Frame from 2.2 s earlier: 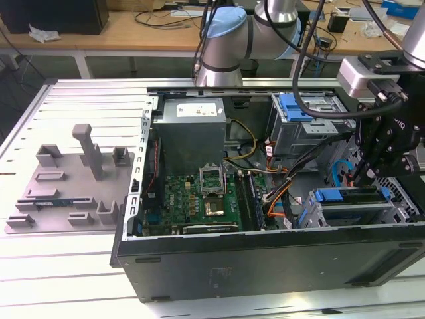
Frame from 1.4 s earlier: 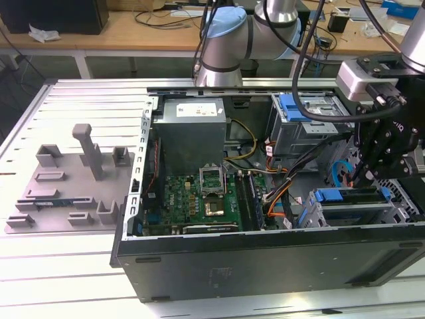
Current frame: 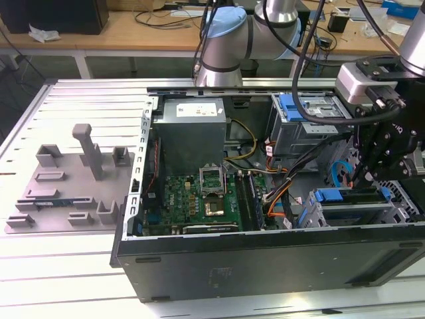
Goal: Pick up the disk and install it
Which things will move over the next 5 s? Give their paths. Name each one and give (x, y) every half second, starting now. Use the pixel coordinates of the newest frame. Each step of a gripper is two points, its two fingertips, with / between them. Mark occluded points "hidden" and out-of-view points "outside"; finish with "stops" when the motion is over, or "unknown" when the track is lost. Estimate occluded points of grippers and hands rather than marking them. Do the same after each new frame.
gripper: (360, 180)/(362, 183) (359, 181)/(361, 184) (358, 182)/(360, 186) (357, 183)/(359, 187) (357, 184)/(358, 188) (356, 186)/(358, 189) (356, 186)/(357, 189) (354, 185)/(358, 191) (354, 181)/(361, 191) (363, 165)/(370, 175) (372, 158)/(372, 158)

